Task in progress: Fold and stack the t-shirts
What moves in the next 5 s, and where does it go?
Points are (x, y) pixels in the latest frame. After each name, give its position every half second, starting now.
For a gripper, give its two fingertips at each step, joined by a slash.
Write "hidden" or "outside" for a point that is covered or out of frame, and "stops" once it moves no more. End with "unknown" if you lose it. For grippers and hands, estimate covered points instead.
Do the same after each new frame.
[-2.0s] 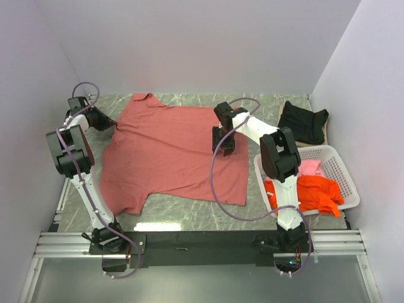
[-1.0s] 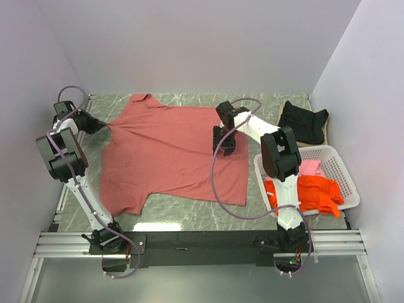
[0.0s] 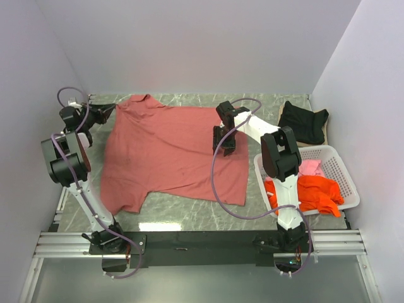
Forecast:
salmon red t-shirt: (170, 152) (170, 153) (174, 154) (179, 154) (179, 150) (176, 144) stops
robot's left gripper: (115, 104)/(115, 104) (111, 108)/(112, 106) (96, 114)/(107, 102) (142, 139)/(154, 131) (147, 136)/(159, 128) (143, 129)/(156, 122) (106, 170)/(123, 155) (109, 199)/(119, 180) (111, 197)/(115, 183) (109, 203)/(111, 194) (107, 195)/(107, 195)
robot's right gripper: (215, 154)/(224, 155) (215, 154)/(224, 155) (219, 156)/(229, 157) (223, 153)/(233, 154) (219, 145)/(229, 146) (212, 135)/(222, 137) (217, 127)/(227, 129) (225, 158)/(235, 160) (230, 167)/(240, 169) stops

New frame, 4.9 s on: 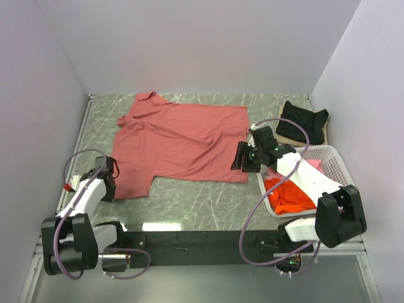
salmon red t-shirt: (175, 145) (175, 143) (175, 143) (175, 143) (176, 144) (178, 149) (179, 156) (180, 156) (182, 150) (184, 143) (184, 142)
white laundry basket: (307, 180) (316, 181) stops
robot's left gripper: (108, 197)/(108, 197) (105, 181)/(105, 181) (110, 180)/(110, 180) (111, 181)/(111, 181) (110, 184)/(110, 184) (107, 187)/(107, 187) (107, 197)/(107, 197) (119, 179)/(119, 179) (128, 144)/(128, 144) (135, 123)/(135, 123) (129, 123)/(129, 123)
robot's right gripper: (231, 168)/(242, 170) (241, 177)/(252, 179) (240, 179)/(251, 181) (240, 180)/(249, 182) (241, 183)/(241, 183) (245, 197)/(245, 197) (249, 209)/(249, 209) (244, 201)/(244, 201) (246, 180)/(246, 180) (246, 163)/(246, 163) (249, 162)/(249, 162)

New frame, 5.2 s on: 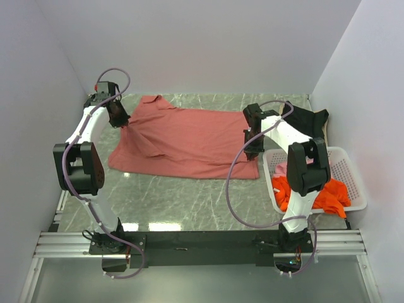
salmon red t-shirt: (184, 141) (184, 139) (184, 138) (184, 138) (182, 140) (175, 148) (170, 157) stops
robot's left gripper: (127, 124)/(127, 124) (122, 118)/(122, 118) (118, 116)/(130, 109) (123, 136)/(138, 124) (130, 156)/(143, 142) (116, 166)/(128, 151) (101, 171)/(115, 156) (151, 152)/(169, 145) (190, 165)/(208, 163) (186, 177)/(204, 175) (182, 181)/(199, 179)
robot's right gripper: (249, 159)/(249, 159) (251, 158)/(251, 158) (249, 154)/(256, 155) (234, 145)/(248, 146) (226, 166)/(239, 167) (220, 178)/(233, 178) (217, 195)/(231, 195) (224, 188)/(237, 187) (232, 185)/(242, 185) (239, 178)/(248, 179) (240, 166)/(250, 168)

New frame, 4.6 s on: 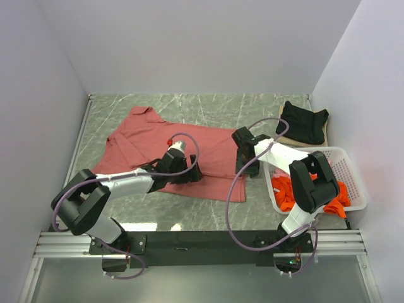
robot's left gripper: (185, 178)/(202, 176) (181, 180)/(198, 177) (141, 158)/(158, 146) (130, 171)/(143, 162) (129, 169)/(138, 163) (134, 161)/(134, 161) (144, 142)/(144, 142) (146, 143)/(157, 139) (138, 134)/(156, 126) (110, 173)/(124, 158) (102, 179)/(113, 161)
robot's right gripper: (241, 175)/(250, 176) (237, 166)/(247, 168) (216, 171)/(227, 172) (214, 177)/(224, 177) (213, 181)/(224, 181) (212, 183)/(223, 183) (212, 183)/(223, 183) (212, 185)/(223, 185) (212, 185)/(222, 185) (211, 188)/(222, 188) (210, 191)/(221, 191)

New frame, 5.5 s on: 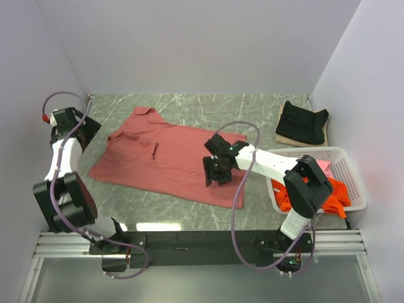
robot's left gripper: (87, 145)/(98, 128) (100, 144)/(106, 138) (103, 143)/(108, 138) (108, 140)/(110, 139) (111, 143)/(111, 143) (111, 143)/(111, 143) (103, 141)/(110, 130) (120, 114)/(131, 105) (133, 112)/(142, 107) (133, 113)/(139, 109) (134, 117)/(140, 113)
robot's right gripper: (207, 186)/(218, 185) (195, 176)/(206, 175) (194, 181)/(205, 179) (193, 184)/(204, 182) (196, 190)/(207, 187) (197, 191)/(208, 189) (198, 189)/(210, 187) (209, 172)/(220, 172) (214, 174)/(225, 175) stops

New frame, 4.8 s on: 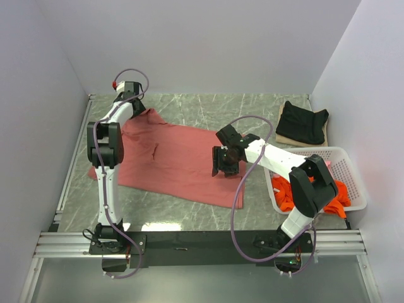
salmon red t-shirt: (170, 160) (170, 160) (170, 160) (170, 160) (170, 160) (170, 160) (170, 160) (171, 160) (171, 161) (172, 163) (171, 169)
robot's left gripper: (133, 116)/(140, 111) (135, 115)/(137, 113) (135, 115)/(135, 115) (133, 117)/(133, 117) (133, 117)/(133, 117) (128, 113)/(128, 113) (127, 114)/(127, 114) (124, 114)/(124, 114) (119, 115)/(119, 115) (113, 117)/(113, 117) (103, 126)/(103, 126)
robot's right gripper: (213, 175)/(224, 176) (213, 175)/(224, 176) (217, 171)/(228, 172) (234, 134)/(245, 137) (242, 136)/(253, 139) (241, 139)/(252, 142) (240, 138)/(249, 140) (243, 137)/(243, 137) (243, 139)/(243, 139) (245, 141)/(245, 141) (241, 154)/(241, 154)

